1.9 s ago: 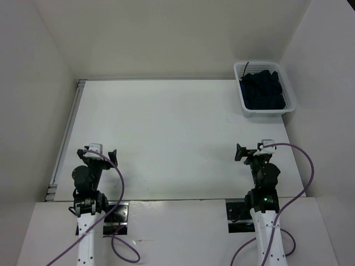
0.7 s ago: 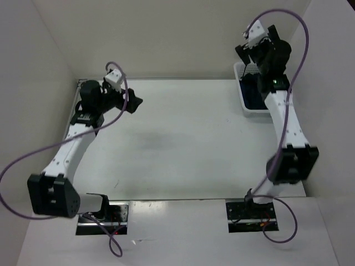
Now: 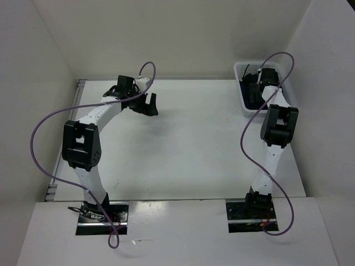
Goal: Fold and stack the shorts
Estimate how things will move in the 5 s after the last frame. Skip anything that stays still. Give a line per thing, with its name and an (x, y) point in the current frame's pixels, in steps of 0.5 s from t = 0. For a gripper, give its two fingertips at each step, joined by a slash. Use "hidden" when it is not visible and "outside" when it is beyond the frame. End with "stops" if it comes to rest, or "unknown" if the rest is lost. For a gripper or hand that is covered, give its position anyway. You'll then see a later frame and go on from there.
dark navy shorts: (262, 91) (261, 91) (262, 51) (198, 54) (176, 100) (176, 116) (176, 115) (175, 115) (164, 117) (154, 119) (154, 120)
robot's left gripper: (145, 109)/(158, 114) (148, 111)/(161, 115) (145, 101)/(159, 106) (125, 93)/(143, 100) (108, 101)/(126, 105) (136, 133)/(149, 138) (149, 125)/(162, 131) (156, 126)/(156, 126) (120, 101)/(134, 103) (111, 130)/(126, 132) (111, 137)/(124, 138)
robot's right gripper: (255, 102)/(270, 101) (262, 99)/(262, 99) (273, 37)/(274, 37) (209, 13)/(209, 13) (187, 102)/(202, 102) (176, 114)/(185, 105) (187, 129)/(192, 119) (187, 125)/(187, 125) (183, 125)/(184, 125) (197, 129)/(202, 123) (196, 137)/(200, 129)

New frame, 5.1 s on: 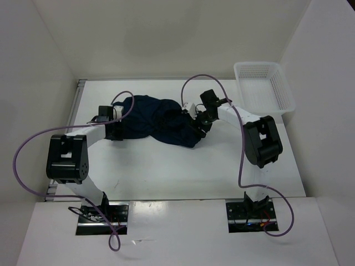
dark navy shorts: (154, 120) (154, 120) (154, 120) (156, 99) (160, 103) (163, 135) (163, 139) (163, 139) (163, 138) (161, 131) (164, 90)
robot's left gripper: (114, 137)/(122, 138) (116, 140)/(116, 140) (115, 140)/(115, 140) (87, 88)/(87, 88) (100, 121)/(100, 121) (107, 163)/(116, 164) (103, 163)/(115, 164) (105, 170)/(114, 171) (111, 170)/(111, 170) (108, 153)/(108, 153) (94, 106)/(94, 106)
robot's right gripper: (196, 137)/(200, 129) (190, 129)/(195, 119) (186, 138)/(186, 137) (190, 63)/(190, 63) (201, 107)/(201, 107) (213, 158)/(215, 148) (204, 150)/(208, 141) (201, 148)/(204, 139) (200, 155)/(205, 144) (195, 130)/(195, 130) (203, 82)/(203, 82)

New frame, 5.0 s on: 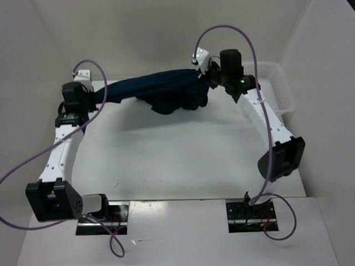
dark navy shorts: (164, 90) (166, 139) (167, 148) (168, 150) (167, 150) (167, 149) (166, 149) (167, 149) (164, 149) stops
robot's left gripper: (92, 101)/(92, 101) (110, 165)/(110, 165) (111, 175)/(111, 175) (106, 154)/(121, 156) (114, 135)/(126, 137) (113, 128)/(127, 129) (136, 103)/(148, 105) (153, 108)/(153, 108) (128, 125)/(129, 125) (122, 107)/(137, 110) (149, 110)/(161, 114)
robot's right gripper: (202, 77)/(202, 77) (214, 158)/(214, 158) (215, 164)/(215, 163) (208, 151)/(211, 139) (206, 117)/(216, 111) (210, 120)/(220, 114) (212, 124)/(221, 118) (214, 126)/(218, 123) (212, 115)/(212, 115) (202, 123)/(202, 123) (204, 126)/(204, 126)

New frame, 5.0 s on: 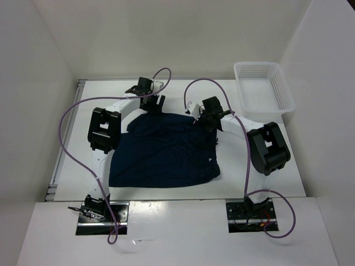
dark navy shorts: (163, 151) (163, 149) (160, 144) (160, 147) (157, 144) (155, 152) (153, 151) (151, 156) (156, 159) (157, 160) (159, 158)
robot's left gripper: (149, 110)/(161, 114) (153, 107)/(153, 107) (128, 84)/(128, 84) (121, 98)/(121, 98) (103, 116)/(103, 116) (105, 142)/(105, 142) (94, 126)/(94, 126) (99, 164)/(99, 164) (95, 176)/(107, 176) (99, 159)/(112, 158) (111, 144)/(124, 145)
robot's right gripper: (204, 126)/(204, 126) (205, 122)/(205, 122) (205, 109)/(205, 109) (207, 112)/(207, 112) (211, 104)/(211, 104) (204, 138)/(204, 138) (205, 125)/(205, 125) (208, 133)/(208, 133) (210, 147)/(209, 143) (198, 142)/(199, 131) (199, 133)/(206, 124)

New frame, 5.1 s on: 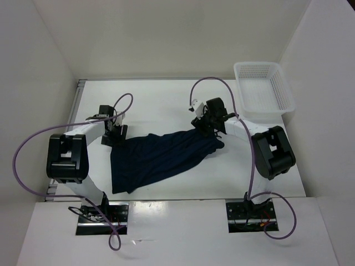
dark navy shorts: (160, 157) (160, 151) (159, 128) (159, 127) (159, 127) (159, 127) (159, 127) (158, 126) (154, 120) (154, 129) (155, 132)
robot's left gripper: (113, 145)/(124, 146) (121, 138)/(121, 138) (112, 107)/(126, 109) (118, 147)/(127, 149) (120, 147)/(124, 148) (122, 142)/(122, 142) (120, 135)/(120, 135) (117, 130)/(117, 130) (97, 92)/(97, 92) (100, 144)/(100, 144) (101, 134)/(101, 134)
robot's right gripper: (199, 132)/(206, 123) (201, 124)/(201, 124) (200, 106)/(212, 98) (203, 118)/(210, 109) (205, 124)/(211, 115) (206, 127)/(210, 117) (210, 138)/(213, 126) (211, 126)/(211, 126) (208, 99)/(208, 99) (201, 131)/(201, 131) (207, 125)/(207, 125)

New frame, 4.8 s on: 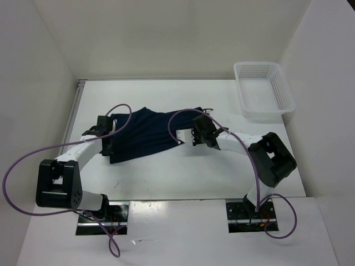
dark navy shorts: (155, 132) (156, 132) (156, 133) (156, 133) (158, 126) (160, 122) (160, 122) (160, 122) (160, 122) (180, 118) (201, 114)
robot's left gripper: (102, 152)/(102, 152) (109, 141)/(109, 141) (105, 164)/(110, 166) (113, 137)/(118, 138) (115, 130)/(119, 132) (117, 118)/(122, 118) (116, 123)/(122, 124) (116, 131)/(122, 133) (115, 133)/(122, 135) (116, 132)/(123, 134) (148, 122)/(156, 126)
robot's right gripper: (203, 132)/(203, 132) (209, 122)/(209, 122) (213, 130)/(213, 122) (190, 115)/(190, 114) (197, 134)/(197, 134) (199, 132)/(199, 132) (204, 110)/(217, 107) (206, 130)/(219, 136) (206, 132)/(207, 133) (221, 116)/(223, 117) (237, 103)/(238, 103)

